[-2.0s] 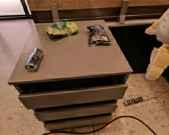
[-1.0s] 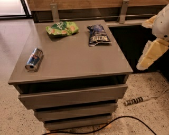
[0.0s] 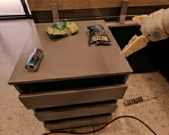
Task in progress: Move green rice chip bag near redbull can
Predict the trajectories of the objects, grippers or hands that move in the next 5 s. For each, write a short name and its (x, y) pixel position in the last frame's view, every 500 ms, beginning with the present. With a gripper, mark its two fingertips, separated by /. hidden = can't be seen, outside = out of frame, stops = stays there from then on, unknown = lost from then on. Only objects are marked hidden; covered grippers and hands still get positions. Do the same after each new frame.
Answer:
robot gripper: (122, 54)/(133, 19) (119, 53)/(132, 19) (110, 50)/(125, 18) (100, 45)/(114, 17) (90, 41)/(105, 16) (79, 38)/(95, 17) (75, 37)/(90, 17) (72, 36)/(87, 17) (68, 35)/(82, 16) (66, 35)/(79, 18) (65, 35)/(76, 20)

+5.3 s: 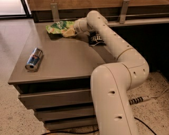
green rice chip bag: (62, 28) (60, 27) (59, 27) (59, 26) (59, 26) (58, 31) (56, 34) (57, 35) (57, 35) (58, 36) (59, 37)
robot gripper: (64, 35)/(74, 21) (65, 34)/(70, 24) (65, 32)/(68, 25) (66, 30)/(68, 24) (67, 28)/(68, 24) (66, 33)/(67, 28) (65, 36)/(66, 31) (65, 37)/(66, 32) (65, 37)/(67, 33) (63, 42)/(72, 29) (63, 44)/(78, 25)

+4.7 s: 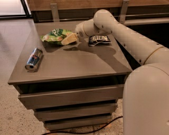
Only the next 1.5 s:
robot gripper: (63, 43)/(74, 27) (65, 42)/(80, 23) (72, 36)/(88, 16) (77, 32)/(94, 11)

